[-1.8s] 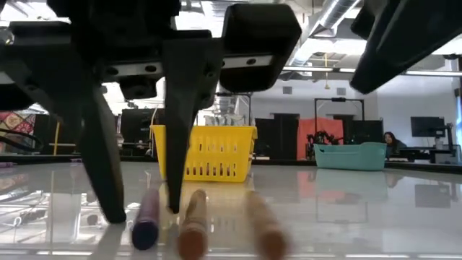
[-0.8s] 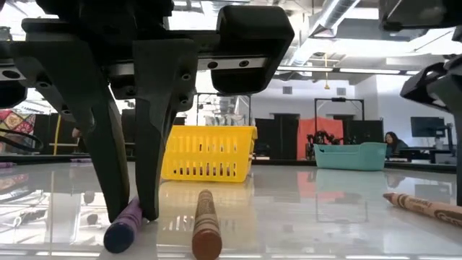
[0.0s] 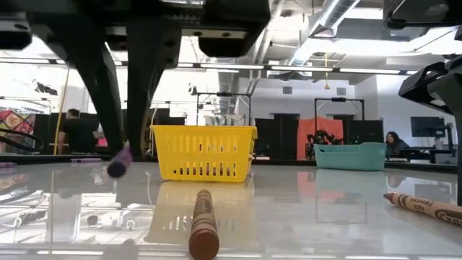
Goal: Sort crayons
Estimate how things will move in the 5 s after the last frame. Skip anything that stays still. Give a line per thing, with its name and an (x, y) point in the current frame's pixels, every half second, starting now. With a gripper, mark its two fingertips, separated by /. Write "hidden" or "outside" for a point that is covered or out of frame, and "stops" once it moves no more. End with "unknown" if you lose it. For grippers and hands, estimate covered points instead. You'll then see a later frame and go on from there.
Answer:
dark purple crayon: (121, 160) (142, 194) (151, 194) (153, 194) (155, 194) (151, 194) (151, 155) (174, 113) (209, 114) (217, 119) hidden
left gripper: (118, 157)/(136, 158) (154, 72)/(161, 73) (134, 113)/(162, 121) (135, 148)/(165, 152) (135, 183)/(169, 183) (137, 198)/(163, 196) (144, 156)/(162, 156) (170, 113)/(182, 114) (204, 113)/(212, 113) (212, 118)/(223, 117) (212, 119)/(231, 116)
right gripper: (461, 205)/(461, 212) (461, 205)/(461, 212) (461, 205)/(461, 212) (461, 205)/(461, 212) (461, 205)/(461, 212) (461, 205)/(461, 212) (461, 205)/(461, 212) (459, 205)/(461, 212) (450, 203)/(461, 212) (445, 202)/(461, 211) outside

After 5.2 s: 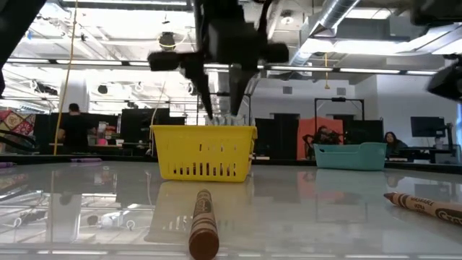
tan crayon: (430, 209) (430, 209) (430, 209) (430, 209) (428, 207) (423, 205) (399, 193) (348, 143) (297, 92) (305, 85) (333, 100)
right gripper: outside outside outside (359, 100)/(372, 113) (398, 159)/(409, 171) (429, 207)/(439, 217) (416, 199)/(424, 207) (354, 146)/(360, 151) (293, 92)/(296, 94) (303, 84)/(306, 86) (330, 99)/(333, 101)

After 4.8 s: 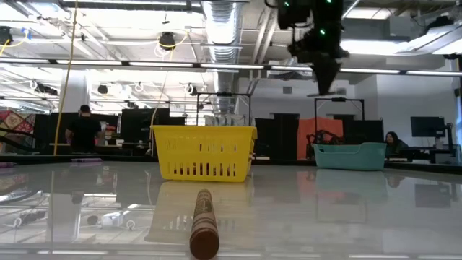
tan crayon: (323, 95) (346, 108) hidden hidden hidden hidden hidden hidden hidden hidden hidden
left gripper: outside outside outside outside outside outside outside outside (80, 81)/(156, 73) (135, 180)/(214, 160) (165, 207)/(223, 194)
right gripper: (321, 94)/(324, 95) (343, 107)/(346, 109) (345, 127)/(348, 129) (347, 148)/(351, 149) (343, 145)/(350, 148) (334, 120)/(341, 124) (335, 106)/(340, 110) (351, 94)/(357, 98) (410, 82)/(417, 86) outside outside

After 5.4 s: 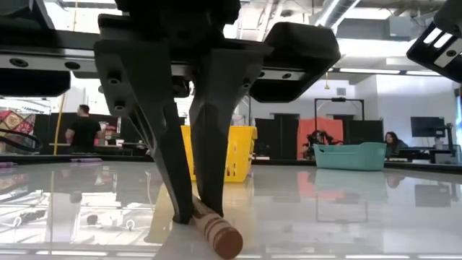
brown crayon: (214, 226) (256, 13) hidden hidden hidden hidden hidden hidden hidden (330, 113) (344, 133)
left gripper: (183, 222)/(214, 219) outside outside outside outside outside outside outside outside (48, 56)/(71, 52) (45, 54)/(68, 52)
right gripper: outside outside outside outside outside outside outside outside outside (315, 108)/(320, 110) (328, 129)/(333, 130)

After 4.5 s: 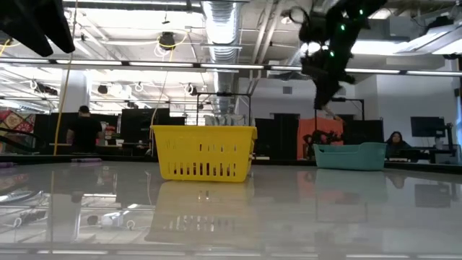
brown crayon: (330, 113) (344, 133) (345, 139) hidden hidden hidden hidden hidden hidden hidden hidden
left gripper: (48, 56)/(71, 52) (45, 54)/(68, 52) (44, 55)/(66, 53) (43, 57)/(64, 54) (60, 50)/(68, 48) (14, 113)/(22, 113) (4, 110)/(9, 112) (96, 119)/(102, 120) (81, 149)/(92, 150) (92, 152)/(103, 153) (87, 153)/(97, 154)
right gripper: (315, 108)/(320, 110) (328, 129)/(333, 130) (331, 136)/(336, 137) (328, 135)/(335, 139) (314, 116)/(321, 119) (303, 87)/(308, 92) (302, 79)/(305, 84) (300, 72)/(302, 77) (301, 70)/(303, 75) (304, 66)/(308, 71) (304, 66)/(308, 71)

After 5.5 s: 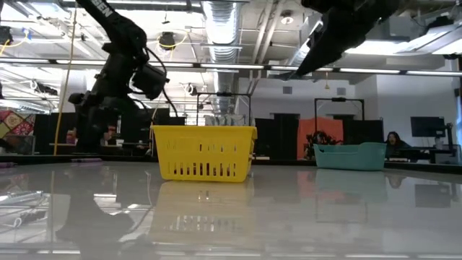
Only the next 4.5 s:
left gripper: (78, 152)/(90, 153) (14, 158)/(21, 154) (23, 154)/(32, 152) (21, 161)/(29, 160) (19, 167)/(27, 165) (18, 166)/(26, 165) (15, 165)/(24, 164) (18, 165)/(25, 163) (37, 152)/(43, 152) (6, 137)/(7, 134)
right gripper: (295, 73)/(299, 77) (298, 83)/(302, 87) (292, 78)/(296, 82) (294, 76)/(298, 80) (295, 75)/(299, 79) (295, 74)/(299, 79) (300, 70)/(305, 75) (303, 72)/(308, 77) (301, 71)/(305, 76) (299, 70)/(304, 75)

